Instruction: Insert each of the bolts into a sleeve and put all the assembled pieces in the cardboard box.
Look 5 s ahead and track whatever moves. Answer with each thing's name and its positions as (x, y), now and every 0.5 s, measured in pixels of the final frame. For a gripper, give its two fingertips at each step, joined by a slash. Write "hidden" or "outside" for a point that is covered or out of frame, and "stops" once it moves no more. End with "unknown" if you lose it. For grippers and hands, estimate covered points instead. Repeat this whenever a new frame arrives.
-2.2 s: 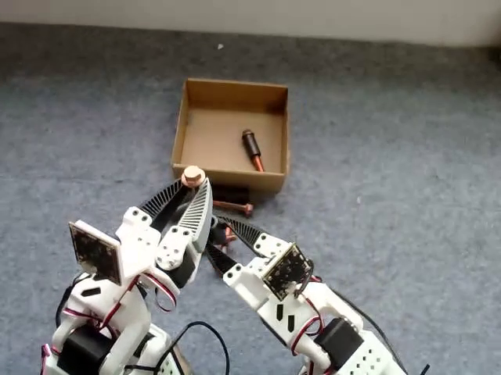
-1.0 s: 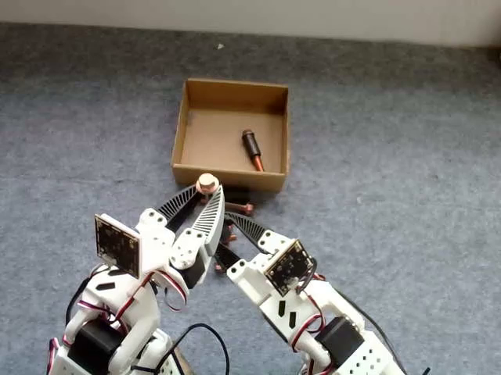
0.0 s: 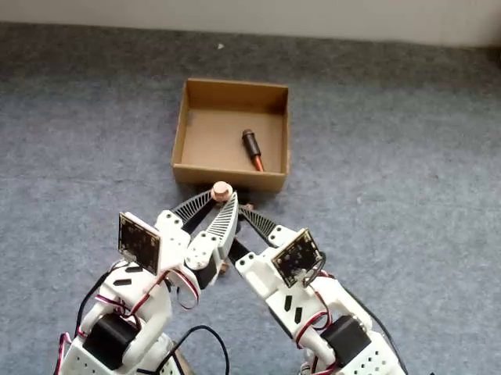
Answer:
copper bolt: (230, 213) (228, 215) (230, 215) (246, 211) (256, 210) (267, 209) (274, 196) (270, 170) (270, 153) hidden hidden
black sleeve: (234, 218) (232, 220) (233, 220) (245, 213) (254, 210) (266, 209) (273, 195) (268, 166) (267, 146) hidden hidden
left gripper: (214, 190)/(236, 192) (208, 189)/(236, 196) (204, 189)/(236, 200) (204, 195)/(234, 207) (197, 194)/(210, 200) (161, 198)/(167, 199) (135, 205)/(142, 205) stops
right gripper: (223, 220)/(237, 205) (221, 223)/(237, 205) (222, 223)/(238, 203) (234, 213)/(248, 195) (242, 207)/(261, 195) (253, 205)/(273, 195) (260, 193)/(280, 185) (255, 170)/(276, 161) (256, 153)/(275, 145) (259, 146)/(278, 139) (262, 146)/(283, 138)

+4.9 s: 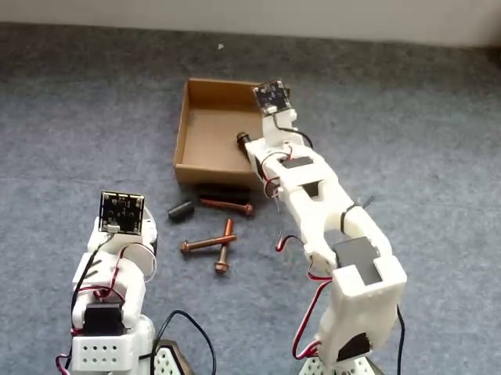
left gripper: (133, 205)/(142, 205) (130, 205)/(139, 205) (88, 211)/(97, 212) (80, 212)/(88, 213) stops
right gripper: (262, 146)/(283, 139) (259, 140)/(286, 135) (217, 181)/(240, 165) (197, 199)/(218, 181) (186, 209)/(206, 190) (174, 220)/(193, 199) (176, 219)/(191, 201) (178, 215)/(189, 200) (180, 198)/(193, 183) (197, 189)/(212, 176) (239, 197)/(255, 184)

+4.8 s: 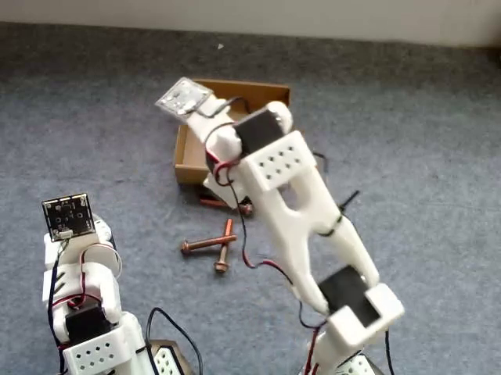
black sleeve: hidden hidden (297, 213) (319, 216) (327, 217) (336, 217) (342, 217) stops
left gripper: (83, 212)/(92, 213) (83, 212)/(92, 213) (85, 211)/(93, 212) (91, 209)/(99, 210) (129, 208)/(139, 216) (167, 208)/(178, 221) (200, 204)/(209, 222) (220, 197)/(224, 218) (222, 197)/(225, 217) (225, 197)/(227, 215) (224, 193)/(226, 210)
right gripper: (222, 192)/(236, 179) (266, 203)/(283, 192) (287, 220)/(308, 213) (307, 219)/(329, 216) (316, 217)/(338, 216) (324, 216)/(347, 217) (330, 215)/(353, 217) stops

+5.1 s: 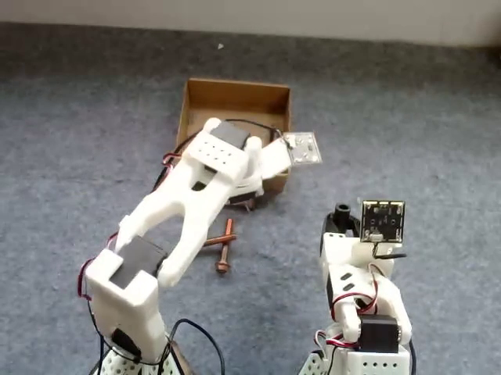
copper bolt: (208, 243) (208, 243) (208, 244) (208, 247) (208, 247) (208, 246) hidden hidden hidden (219, 241) (219, 243)
copper bolt: (225, 246) (225, 247) (225, 247) (225, 247) (225, 247) (224, 246) (225, 246) (218, 244) (211, 241) (204, 238) (204, 239)
left gripper: (221, 187)/(224, 205) (221, 196)/(225, 214) (221, 208)/(225, 227) (218, 217)/(222, 237) (217, 220)/(222, 239) (220, 230)/(226, 249) (220, 224)/(234, 238) (211, 226)/(228, 239) (201, 230)/(219, 242) (192, 234)/(212, 245) (195, 238)/(218, 245)

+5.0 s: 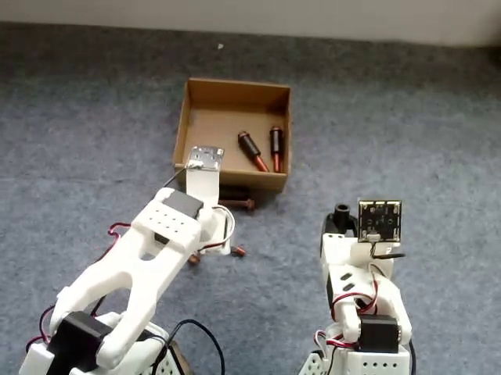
black sleeve: (342, 217) (342, 217) (342, 217) (342, 217) (340, 217) (338, 218) (330, 219) (294, 223) (246, 226) (242, 225) (237, 224)
copper bolt: (219, 244) (219, 240) (214, 241) (209, 242) (206, 224) (204, 202) (201, 185) (192, 189) (187, 173) (198, 181) (209, 188)
left gripper: (196, 238)/(218, 245) (191, 235)/(215, 237) (194, 234)/(214, 235) (197, 233)/(213, 233) (196, 214)/(212, 215) (194, 191)/(210, 192) (190, 174)/(207, 175) (179, 178)/(196, 176) (171, 163)/(189, 160) (182, 169)/(200, 167) (193, 175)/(212, 174)
right gripper: (330, 215)/(352, 217) (330, 215)/(352, 217) (330, 215)/(352, 217) (330, 215)/(352, 217) (328, 215)/(351, 217) (326, 215)/(348, 217) (318, 217)/(340, 216) (282, 222)/(302, 216) (234, 227)/(252, 215) (229, 227)/(247, 214) (224, 227)/(242, 213)

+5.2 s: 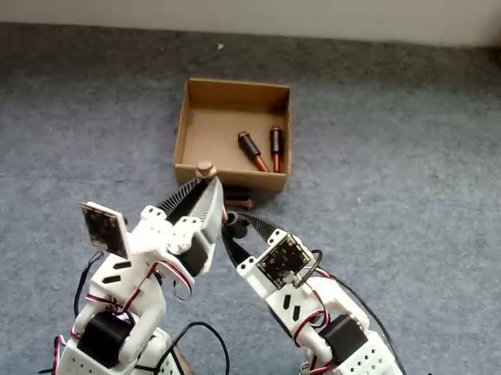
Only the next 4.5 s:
black sleeve: (236, 224) (236, 225) (236, 226) (239, 224) (240, 223) (244, 222) (249, 218) (266, 218) (270, 205) (247, 166)
copper bolt: (214, 191) (219, 193) (224, 195) (228, 208) (235, 217) (240, 217) (248, 217) (267, 218) (271, 204) (249, 167)
left gripper: (198, 177)/(217, 177) (204, 180)/(222, 179) (209, 181)/(227, 181) (212, 195)/(230, 194) (219, 205)/(237, 207) (222, 207)/(240, 211) (217, 214)/(235, 217) (192, 202)/(201, 201) (159, 214)/(168, 212) (147, 222)/(155, 221)
right gripper: (222, 227)/(240, 213) (223, 228)/(240, 213) (223, 229)/(240, 214) (226, 227)/(242, 212) (227, 227)/(243, 212) (232, 224)/(248, 209) (236, 219)/(255, 205) (254, 219)/(274, 207) (257, 206)/(278, 195) (237, 169)/(257, 158)

